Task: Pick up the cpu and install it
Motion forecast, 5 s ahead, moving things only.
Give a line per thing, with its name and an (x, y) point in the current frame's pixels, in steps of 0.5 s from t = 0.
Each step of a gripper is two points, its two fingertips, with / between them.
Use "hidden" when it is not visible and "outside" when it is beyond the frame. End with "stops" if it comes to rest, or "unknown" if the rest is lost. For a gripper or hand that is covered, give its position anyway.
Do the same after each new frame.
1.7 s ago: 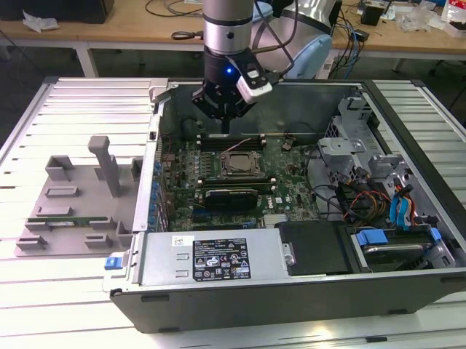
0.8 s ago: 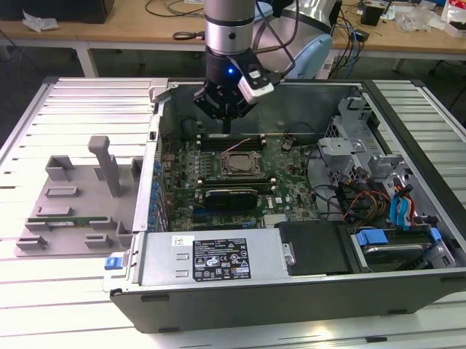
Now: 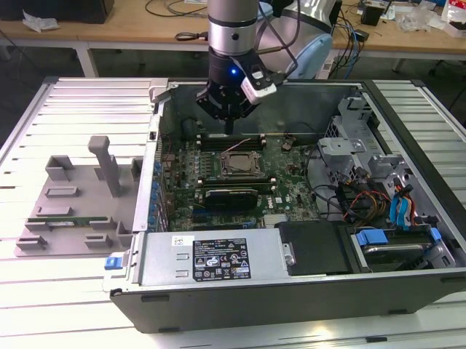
gripper: (229, 132)/(228, 132) (230, 135)/(229, 135) (229, 140)/(229, 140) (231, 144)/(231, 144) (235, 147)/(234, 147) (237, 149)/(237, 149) (240, 150)/(240, 150) (242, 151)/(242, 151) (245, 152)/(245, 152) stops

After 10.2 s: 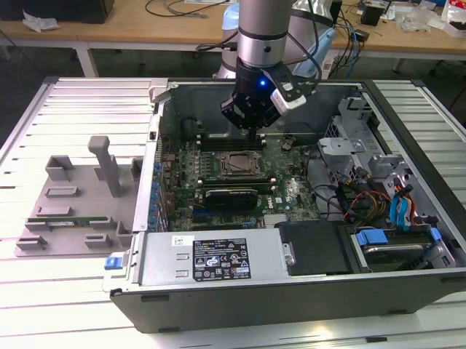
gripper: (250, 141)/(250, 141) (250, 141)/(250, 141) (251, 142)/(250, 142) (251, 145)/(251, 145) (252, 149)/(252, 149) (252, 152)/(252, 152) (253, 156)/(253, 156) (254, 158)/(253, 158) (254, 162)/(253, 162) (249, 164)/(248, 164) (244, 166)/(243, 167)

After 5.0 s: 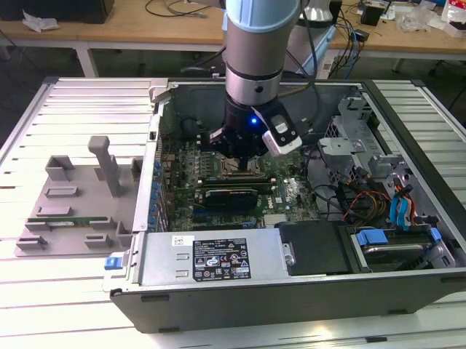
gripper: (244, 166)/(243, 167) (236, 169)/(235, 169) (235, 171)/(235, 171) (234, 174)/(234, 174) (231, 176)/(230, 176) (225, 176)/(224, 176) (220, 175)/(220, 175) (220, 176)/(219, 176) (222, 172)/(222, 173) (228, 170)/(228, 170) (239, 167)/(238, 167)

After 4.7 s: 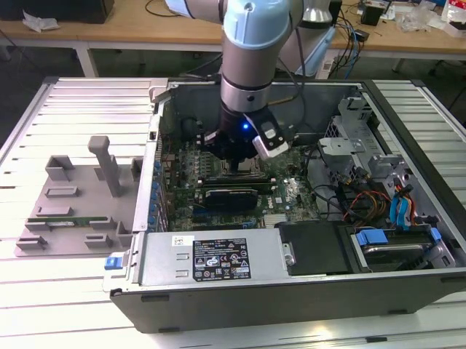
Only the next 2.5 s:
gripper: (233, 168)/(233, 168) (241, 165)/(241, 165) (241, 161)/(241, 161) (242, 154)/(242, 154) stops

